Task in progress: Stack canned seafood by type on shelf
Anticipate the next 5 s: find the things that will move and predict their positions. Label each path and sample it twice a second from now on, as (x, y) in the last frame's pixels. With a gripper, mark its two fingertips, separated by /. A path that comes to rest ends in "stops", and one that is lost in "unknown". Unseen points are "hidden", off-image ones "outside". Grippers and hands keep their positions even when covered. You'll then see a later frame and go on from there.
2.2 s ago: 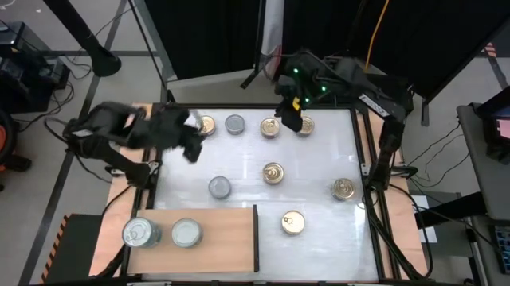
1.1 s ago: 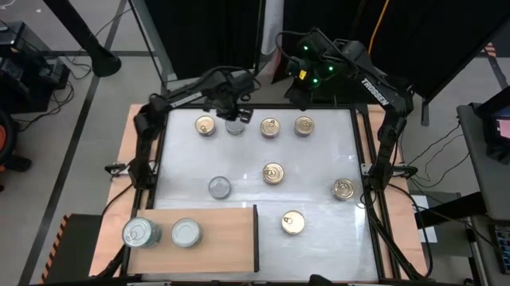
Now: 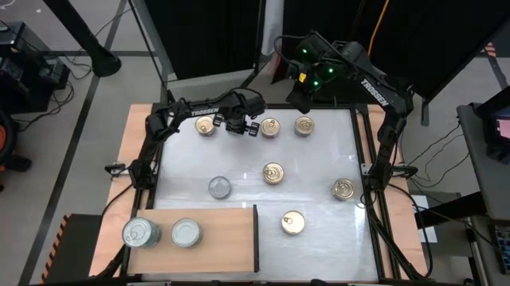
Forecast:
silver can: (234, 125) (234, 126) (234, 130) hidden (234, 133) (235, 133) (235, 133) (235, 133) (236, 137) (240, 143) (243, 144)
robot's left gripper: (235, 131)/(236, 131) (235, 133)/(236, 133) (235, 141)/(236, 141) (237, 144)/(238, 144) (234, 136)/(236, 136) (236, 141)/(237, 141) (236, 142)/(238, 142) (235, 139)/(237, 140) (236, 145)/(238, 146) (238, 153)/(239, 154) (246, 141)/(247, 142)

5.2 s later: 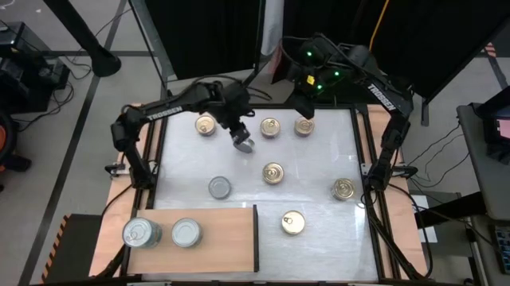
silver can: (244, 145) (242, 144) (240, 144) (234, 146) (224, 151) (201, 179) (182, 221) (178, 231) (182, 234) stops
robot's left gripper: (240, 129)/(243, 134) (241, 129)/(239, 145) (242, 134)/(239, 149) (233, 138)/(232, 147) (227, 141)/(229, 148) (193, 176)/(194, 181) (177, 212)/(176, 221) (179, 223)/(177, 232) (183, 226)/(181, 234) (186, 221)/(184, 234) (186, 216)/(185, 229)
robot's right gripper: (284, 106)/(284, 106) (295, 106)/(295, 105) (296, 104)/(296, 104) (295, 104)/(295, 103) (295, 106)/(295, 105) (291, 114)/(291, 114) (287, 130)/(287, 130) (286, 155)/(286, 155) stops

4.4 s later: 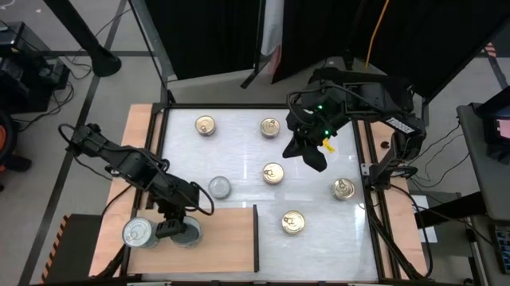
silver can with green label: (220, 188) (220, 188) (220, 188) (220, 188) (220, 188) (220, 188) (220, 188) (221, 188) (227, 186) (249, 184) (260, 190)
robot's left gripper: (185, 221)/(184, 233) (187, 219)/(185, 232) (190, 204)/(192, 215) (203, 164)/(211, 173) (181, 182)/(189, 190) (181, 181)/(189, 190) (182, 177)/(191, 186) (183, 177)/(191, 185) (183, 177)/(191, 185) (183, 175)/(192, 184) (185, 171)/(193, 180)
robot's right gripper: (283, 157)/(283, 156) (283, 157)/(283, 156) (275, 151)/(275, 151) (234, 177)/(234, 177) (225, 191)/(225, 191) (227, 189)/(227, 189) (228, 183)/(228, 183) (230, 188)/(230, 188) (238, 183)/(238, 183) (243, 172)/(243, 172) (254, 168)/(253, 162)

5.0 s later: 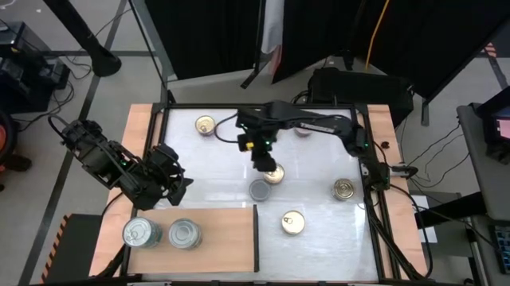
silver can with green label: (260, 190) (260, 190) (261, 191) (261, 191) (267, 204) (271, 211) (274, 209) (277, 205) (281, 202) stops
robot's right gripper: (254, 168)/(253, 162) (271, 192)/(271, 188) (268, 194)/(268, 194) (270, 195)/(270, 195) (277, 199)/(277, 199) (279, 195)/(279, 195) (282, 207)/(282, 207) (281, 204)/(281, 204) (281, 195)/(281, 195) (286, 184)/(287, 182) (285, 205)/(285, 187)

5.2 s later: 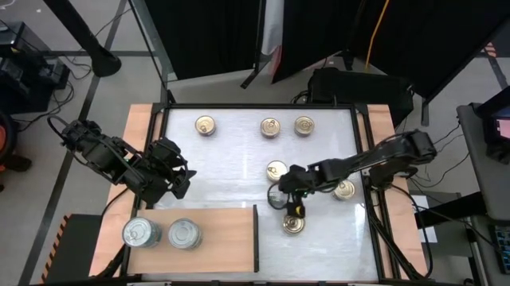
silver can with green label: (281, 199) (281, 199) (270, 194) (244, 185) (226, 182) (217, 181) (207, 180) (184, 207) (191, 238) (178, 112) (177, 112)
robot's left gripper: (188, 162)/(196, 172) (188, 163)/(196, 173) (193, 167)/(201, 176) (211, 178)/(214, 193) (210, 167)/(215, 190) (211, 173)/(214, 189) (209, 177)/(211, 188) (180, 200)/(176, 211) (188, 231)/(182, 243) (172, 105)/(177, 119) (173, 108)/(177, 122)
robot's right gripper: (283, 207)/(285, 190) (280, 203)/(281, 196) (272, 199)/(272, 191) (244, 187)/(243, 177) (226, 187)/(224, 177) (218, 188)/(217, 177) (220, 183)/(218, 169) (262, 176)/(258, 158) (278, 170)/(278, 154) (266, 145)/(269, 132) (267, 126)/(271, 114)

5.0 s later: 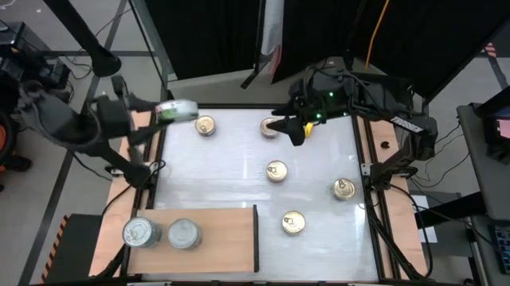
silver can with green label: (177, 112) (158, 157) (151, 182) (161, 179) (172, 176) (185, 173) (188, 168) (191, 155) (204, 142) (193, 150) (183, 145)
robot's left gripper: (173, 108)/(177, 122) (165, 165)/(162, 173) (134, 179)/(130, 178) (156, 170)/(154, 167) (167, 177)/(166, 175) (182, 175)/(183, 173) (184, 171)/(186, 168) (163, 147)/(162, 144) (155, 141)/(153, 143) (154, 134)/(152, 135) (147, 120)/(149, 123)
robot's right gripper: (267, 126)/(271, 114) (264, 124)/(265, 110) (220, 149)/(225, 126) (196, 177)/(198, 163) (195, 185)/(195, 174) (195, 189)/(195, 181) (195, 184)/(195, 180) (196, 179)/(195, 173) (214, 127)/(219, 116) (200, 147)/(200, 145) (187, 137)/(184, 139)

